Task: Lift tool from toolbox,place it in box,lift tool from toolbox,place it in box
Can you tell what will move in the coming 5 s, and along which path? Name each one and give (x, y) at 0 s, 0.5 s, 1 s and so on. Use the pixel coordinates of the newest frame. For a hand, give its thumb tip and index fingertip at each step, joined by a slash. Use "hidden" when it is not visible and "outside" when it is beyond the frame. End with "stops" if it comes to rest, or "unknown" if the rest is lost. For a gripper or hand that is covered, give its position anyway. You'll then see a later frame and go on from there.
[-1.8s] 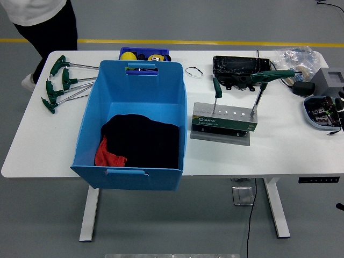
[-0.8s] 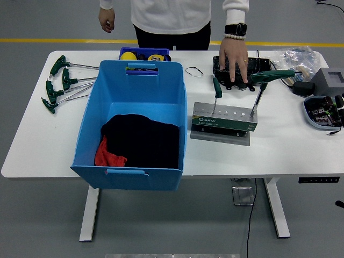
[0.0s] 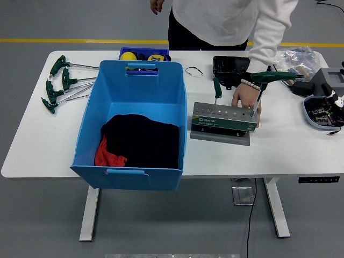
right robot hand: (324, 85)/(341, 70) (268, 67)/(289, 14) (245, 83)/(255, 40) (242, 87)/(252, 57) (245, 91)/(255, 70) (246, 93)/(263, 72) (247, 93)/(267, 74) (248, 94)/(268, 74) (247, 92)/(268, 74) (247, 89)/(269, 73) (250, 81)/(273, 68)
human hand on the right: (234, 108)/(245, 119) (235, 108)/(246, 119) (235, 109)/(246, 119) (235, 109)/(246, 119) (235, 109)/(246, 119) (235, 109)/(246, 119) (235, 109)/(246, 119) (235, 109)/(246, 119) (235, 108)/(246, 119) (234, 107)/(245, 117) (228, 101)/(238, 110)

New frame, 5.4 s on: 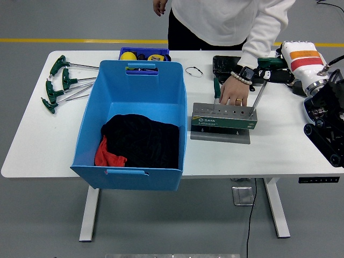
large green T-handle hex wrench: (270, 80) (268, 60) (239, 35) (180, 50) (136, 103) (140, 124) (175, 141) (183, 145) (180, 145) (144, 147) (122, 148)
blue plastic box lined with cloth: (134, 126) (134, 126) (134, 126) (134, 126) (134, 126) (134, 126) (141, 127) stops
right robot hand: (253, 70)/(277, 59) (254, 50)/(277, 38) (225, 23)/(250, 13) (165, 41)/(186, 25) (122, 104)/(129, 77) (132, 128)/(126, 106) (130, 126)/(120, 104) (136, 116)/(128, 93) (148, 104)/(144, 81) (171, 97)/(170, 75) (194, 94)/(196, 74)
human hand on the left: (163, 13)/(160, 16) (163, 13)/(160, 16) (164, 13)/(161, 16) (164, 12)/(161, 15) (164, 12)/(161, 15) (165, 12)/(162, 15) (163, 15)/(160, 18) (156, 85)/(150, 94) (149, 127)/(141, 132) (136, 122)/(130, 126) (117, 47)/(113, 53)
human hand on the right: (220, 102)/(223, 110) (214, 100)/(217, 109) (206, 101)/(211, 109) (202, 102)/(208, 109) stops

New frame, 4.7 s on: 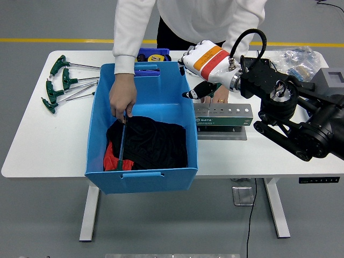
small green T-handle hex wrench: (213, 96) (213, 96) (213, 96) (213, 96) (213, 99) (212, 100) (212, 101) (212, 103) (212, 104) (213, 104) (213, 101)
right robot hand: (183, 95)/(183, 74) (202, 94)/(204, 74) (197, 102)/(195, 79) (192, 107)/(189, 87) (197, 105)/(198, 88) (201, 110)/(204, 92) (204, 113)/(207, 95) (205, 119)/(210, 103) (206, 119)/(213, 105) (204, 118)/(212, 104) (202, 113)/(213, 99)
human hand on the left: (130, 116)/(123, 121) (109, 2)/(107, 8) (151, 5)/(146, 12) (161, 13)/(156, 21) (161, 13)/(157, 21) (161, 13)/(157, 20) (161, 12)/(157, 19) (162, 9)/(157, 17) (161, 9)/(156, 16) (165, 10)/(160, 16) outside
human hand on the right: (202, 102)/(207, 109) (202, 102)/(207, 109) (202, 102)/(207, 109) (202, 102)/(207, 109) (203, 104)/(209, 112) (203, 104)/(209, 112) (203, 105)/(209, 112) (203, 105)/(209, 112) (203, 105)/(209, 112) (219, 101)/(224, 108) (214, 73)/(217, 77)

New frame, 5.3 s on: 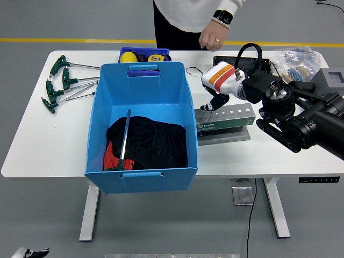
small green T-handle hex wrench: (213, 97) (209, 80) (188, 67) (147, 77) (139, 119) (161, 154) stops
right robot hand: (201, 108)/(213, 95) (195, 91)/(209, 76) (172, 79)/(186, 61) (137, 92)/(142, 71) (126, 117)/(112, 85) (136, 112)/(116, 61) (165, 101)/(162, 49) (226, 106)/(228, 69) (292, 150)/(286, 123) (326, 133)/(325, 103) (338, 124)/(338, 93)
left robot hand: (44, 254)/(48, 249) outside outside outside outside outside outside (52, 254)/(57, 249) (60, 243)/(67, 237) (65, 249)/(71, 243) outside
human hand on the right: (202, 46)/(204, 48) (142, 24)/(146, 27) (100, 27)/(104, 30) outside outside outside outside outside outside outside outside

